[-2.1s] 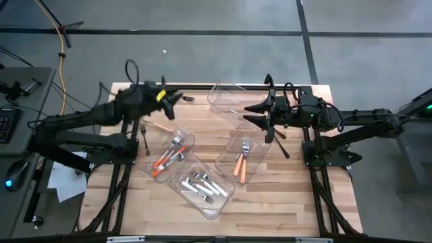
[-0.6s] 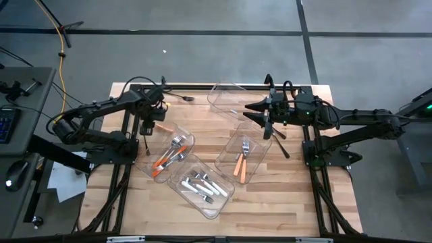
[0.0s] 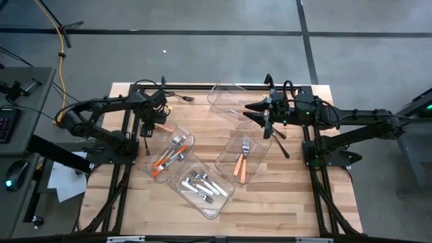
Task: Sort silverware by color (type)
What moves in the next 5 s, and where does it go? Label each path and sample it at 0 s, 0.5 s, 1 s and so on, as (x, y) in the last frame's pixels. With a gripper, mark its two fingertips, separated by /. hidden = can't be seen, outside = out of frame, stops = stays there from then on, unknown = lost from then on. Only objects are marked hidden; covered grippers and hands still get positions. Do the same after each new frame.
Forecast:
peach-handled fork: (158, 126) (158, 126) (159, 120) (164, 104) (172, 83) (176, 83) (183, 105) (184, 107) (184, 107) (189, 110) (208, 117)
robot's left gripper: (152, 123)/(151, 128) (152, 125)/(151, 127) (152, 125)/(152, 125) (158, 109)/(158, 109) (174, 86)/(174, 86) (182, 91)/(182, 91) (191, 112)/(191, 112) (191, 113)/(191, 113) (191, 113)/(191, 113) (192, 114)/(192, 114) (215, 126)/(215, 126)
robot's right gripper: (244, 113)/(245, 107) (244, 113)/(245, 107) (244, 112)/(245, 107) (244, 112)/(245, 107) (244, 113)/(245, 107) (238, 118)/(239, 113) (232, 119)/(233, 114) (232, 119)/(233, 114) (232, 119)/(233, 114) (232, 119)/(233, 114) (225, 119)/(226, 114)

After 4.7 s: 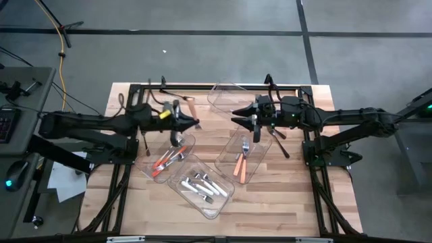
peach-handled fork: (194, 114) (217, 119) (221, 122) (221, 122) (221, 123) (231, 123) (242, 124) (244, 123) (244, 122) hidden hidden
robot's left gripper: (199, 121)/(199, 121) (222, 127)/(222, 127) (226, 129)/(226, 129) (225, 129)/(225, 129) (225, 130)/(225, 130) (223, 129)/(223, 132) (191, 117)/(191, 123) (184, 114)/(184, 120) stops
robot's right gripper: (232, 119)/(232, 113) (221, 121)/(221, 116) (220, 124)/(220, 119) (216, 126)/(216, 121) (217, 124)/(217, 122) (218, 126)/(218, 125) (238, 126)/(238, 125) (240, 122)/(240, 121) (242, 123)/(242, 122) (243, 138)/(244, 138) (243, 145)/(244, 146)

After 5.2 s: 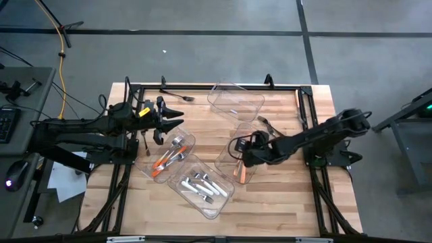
robot's left gripper: (184, 114)/(184, 120) (184, 114)/(184, 120) (184, 114)/(184, 120) (184, 114)/(184, 120) (181, 107)/(182, 113) stops
robot's right gripper: (243, 146)/(244, 147) (242, 150)/(244, 150) (241, 151)/(246, 153) (244, 136)/(250, 138) (252, 107)/(257, 102) (246, 107)/(249, 99) (245, 109)/(248, 100) (246, 107)/(249, 99) (284, 82)/(289, 81) (299, 110)/(303, 110) (299, 115)/(303, 115)

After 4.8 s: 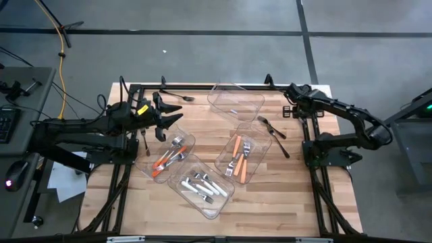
peach-handled fork: (298, 107) hidden hidden hidden (278, 86) (250, 93) (239, 103) (238, 104) (244, 148) (242, 157) (239, 158)
robot's left gripper: (182, 108)/(183, 114) (182, 107)/(183, 113) (182, 107)/(183, 113) (182, 106)/(183, 113) (182, 106)/(183, 113) (189, 112)/(189, 117) (195, 117)/(194, 123) stops
robot's right gripper: (299, 116)/(303, 116) (298, 116)/(302, 116) (295, 118)/(299, 118) (296, 117)/(296, 117) (278, 104)/(278, 104) (249, 112)/(249, 112) (239, 125)/(239, 125) (239, 125)/(239, 125) (262, 148)/(262, 148) (258, 144)/(258, 144) (253, 148)/(253, 148)

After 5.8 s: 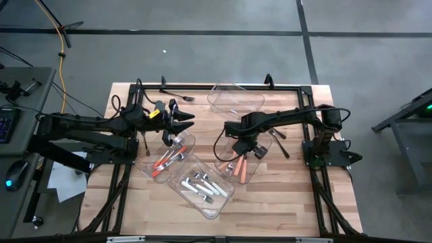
robot's left gripper: (195, 117)/(195, 123) (195, 117)/(195, 123) (195, 117)/(195, 123) (195, 116)/(194, 122) (195, 116)/(194, 122) (195, 116)/(194, 122) (195, 116)/(194, 122) (195, 116)/(194, 122) (195, 114)/(194, 120) (189, 94)/(193, 97) (185, 85)/(190, 87)
robot's right gripper: (246, 150)/(246, 150) (246, 150)/(246, 150) (249, 152)/(243, 147) (252, 145)/(248, 140) (245, 138)/(244, 132) (233, 126)/(233, 121) stops

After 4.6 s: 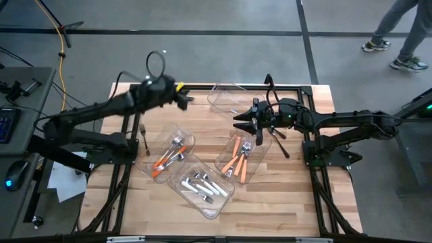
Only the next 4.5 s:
robot's left gripper: (185, 88)/(190, 91) (187, 87)/(191, 90) (191, 98)/(195, 101) (191, 94)/(194, 97) (191, 97)/(194, 100) (190, 97)/(193, 100) (193, 104)/(193, 104) (196, 113)/(196, 113) (196, 103)/(196, 103) (188, 97)/(188, 97)

